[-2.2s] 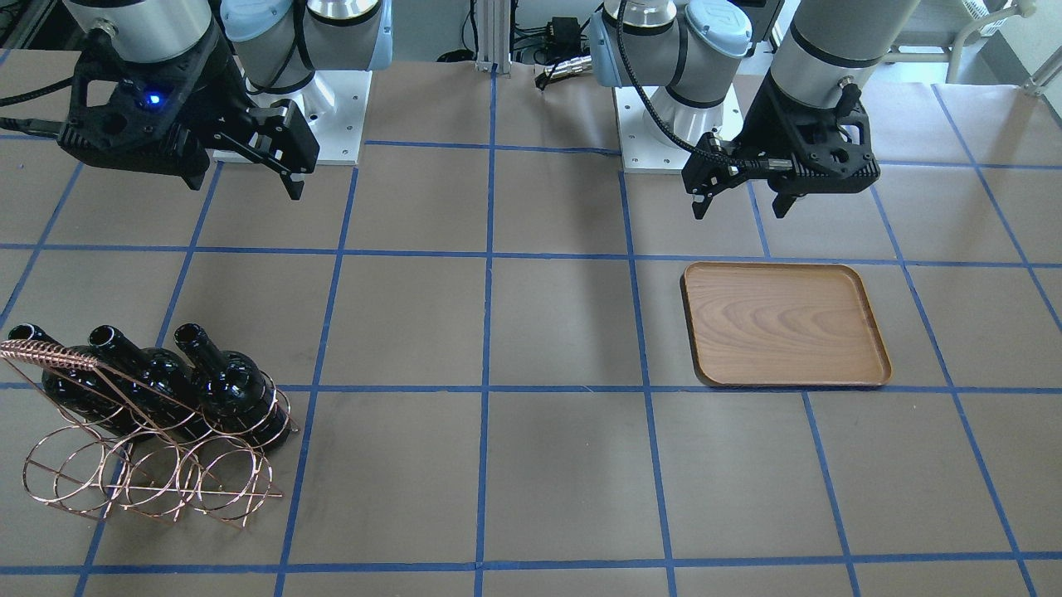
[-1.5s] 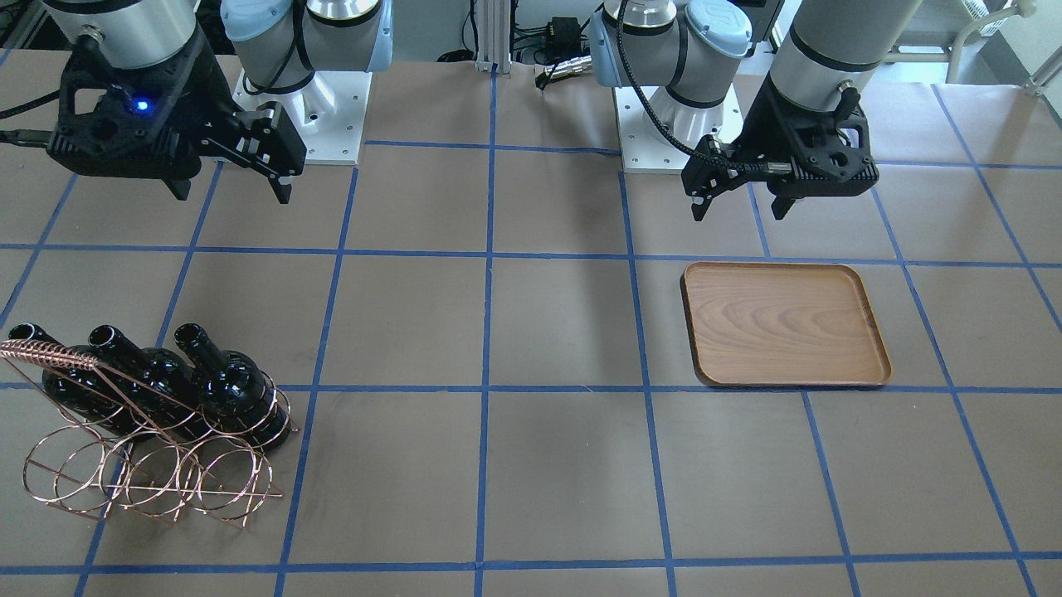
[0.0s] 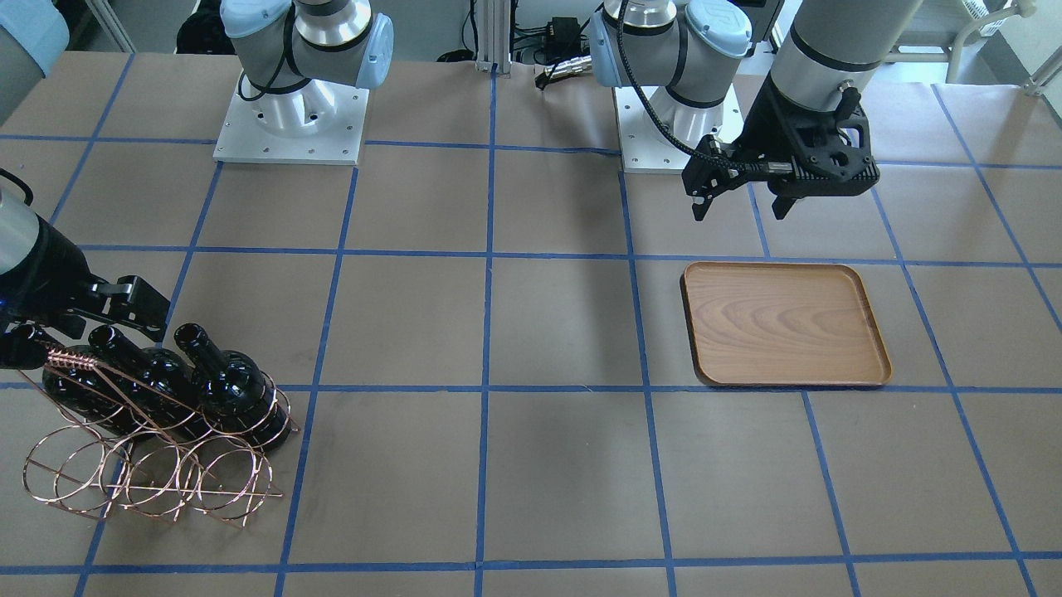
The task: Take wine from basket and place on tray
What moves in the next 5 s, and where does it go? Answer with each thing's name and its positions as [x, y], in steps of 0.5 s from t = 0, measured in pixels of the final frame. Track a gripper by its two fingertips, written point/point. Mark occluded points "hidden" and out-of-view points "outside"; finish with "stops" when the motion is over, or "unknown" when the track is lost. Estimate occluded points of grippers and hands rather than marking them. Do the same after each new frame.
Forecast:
dark wine bottle: [156, 383] [156, 383] [156, 383] [156, 383] [156, 383] [156, 383] [171, 356] [204, 295] [238, 233] [395, 249] [525, 270]
robot's left gripper: [773, 214]/[700, 216] [773, 214]/[700, 216] [773, 215]/[700, 216] [773, 215]/[700, 217] [776, 217]/[703, 219] [781, 214]/[707, 216] [789, 218]/[714, 220] [790, 221]/[714, 222] [785, 217]/[709, 218] [789, 208]/[712, 209] [798, 192]/[719, 193]
robot's right gripper: [159, 333]/[84, 330] [162, 344]/[90, 341] [154, 357]/[105, 356] [161, 352]/[118, 352] [157, 354]/[115, 353] [155, 350]/[126, 350] [135, 339]/[105, 339] [94, 258]/[60, 258] [214, 161]/[182, 160] [439, 177]/[412, 172] [543, 226]/[519, 219]

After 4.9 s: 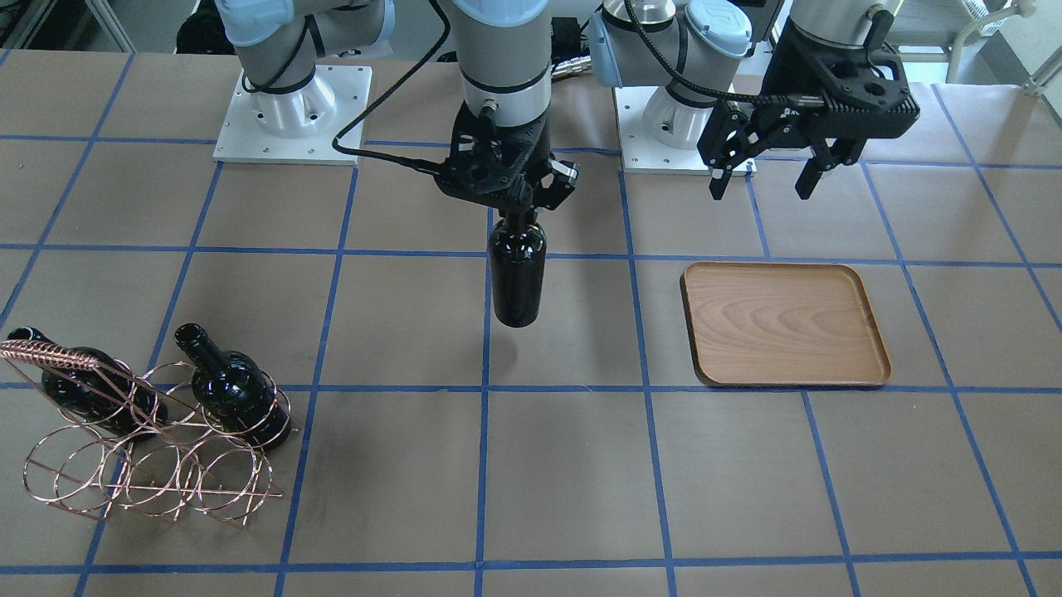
dark wine bottle: [518, 265] [547, 284] [566, 297] stops
robot's left gripper: [796, 196]/[717, 197] [799, 185]/[719, 186] [801, 167]/[722, 168] [791, 175]/[713, 176] [792, 177]/[715, 179] [791, 180]/[715, 181] [752, 196]/[676, 193] [668, 205]/[591, 194] [628, 238]/[555, 226] [614, 250]/[549, 238] [599, 258]/[556, 249]
robot's right gripper: [528, 217]/[504, 210] [573, 244]/[551, 237] [581, 254]/[558, 245] [582, 261]/[517, 246] [379, 259]/[293, 265] [293, 216]/[200, 221] [284, 213]/[189, 214] [284, 210]/[190, 210] [284, 213]/[190, 213] [279, 209]/[183, 208] [285, 213]/[190, 213]

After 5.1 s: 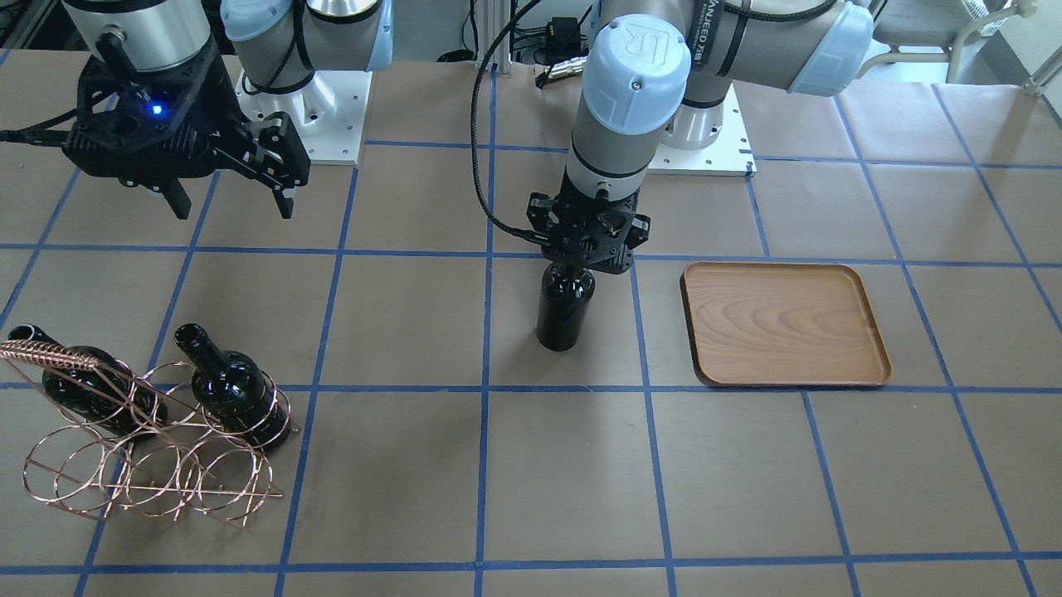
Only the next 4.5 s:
dark wine bottle: [566, 297] [624, 306] [683, 316] [746, 320] [818, 308] [815, 300] [811, 291] stops
robot's left gripper: [595, 258]/[559, 251] [586, 256]/[562, 251] [642, 256]/[615, 252] [803, 268]/[776, 265] [866, 263]/[842, 260] [865, 258]/[841, 255] [857, 256]/[834, 254] [885, 241]/[834, 239] [901, 209]/[822, 211] [837, 196]/[757, 197]

